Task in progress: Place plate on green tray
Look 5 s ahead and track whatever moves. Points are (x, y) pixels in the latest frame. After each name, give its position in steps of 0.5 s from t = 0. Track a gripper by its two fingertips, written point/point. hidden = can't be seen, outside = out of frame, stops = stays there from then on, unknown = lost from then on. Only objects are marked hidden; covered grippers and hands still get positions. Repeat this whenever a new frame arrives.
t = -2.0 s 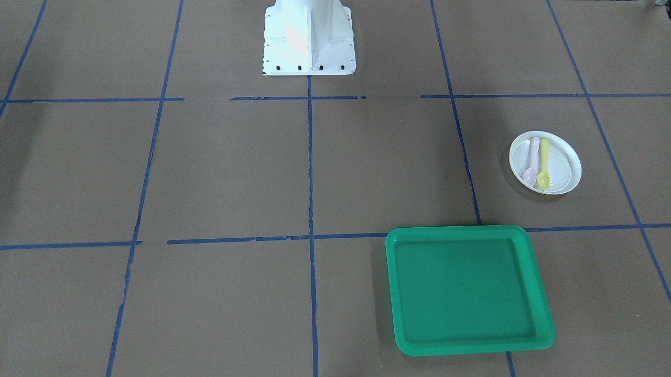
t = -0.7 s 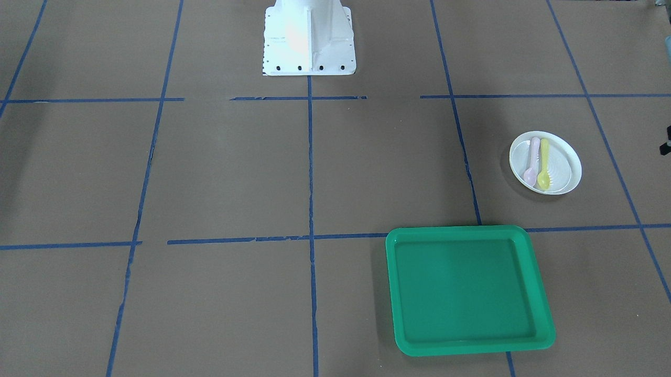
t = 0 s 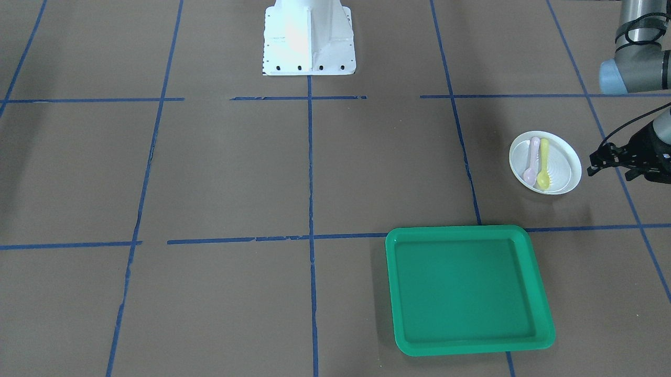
white plate: (545, 162) (545, 162) (544, 165) (542, 168) (539, 172) (522, 183) (505, 199) (490, 247) (477, 286) (471, 288) (466, 289)
yellow plastic spoon: (544, 165) (544, 165) (543, 168) (543, 171) (540, 175) (523, 186) (505, 202) (492, 250) (479, 288) (473, 289) (468, 290)
pink plastic spoon: (533, 163) (533, 163) (532, 167) (531, 170) (529, 175) (511, 188) (493, 206) (481, 256) (470, 297) (464, 298) (458, 299)
robot's left gripper: (625, 177)/(589, 172) (608, 181)/(574, 176) (599, 182)/(571, 177) (583, 180)/(573, 179) (571, 176)/(569, 176) (555, 174)/(554, 173) (539, 195)/(538, 195) (526, 241)/(525, 241) (505, 267)/(504, 267) (497, 269)/(496, 270) (519, 258)/(496, 266)

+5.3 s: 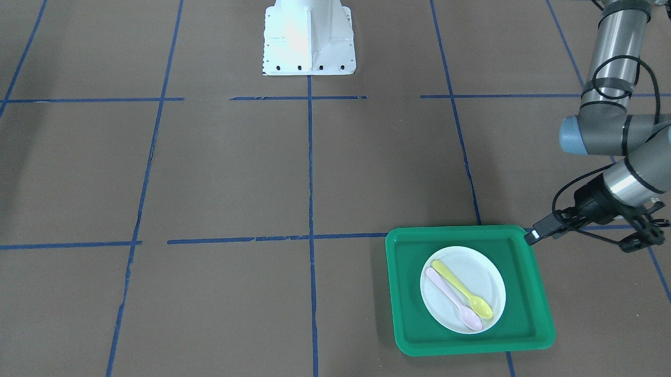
robot's left gripper: (551, 236)/(527, 241) (642, 210)/(612, 206) outside outside outside outside outside outside outside stops

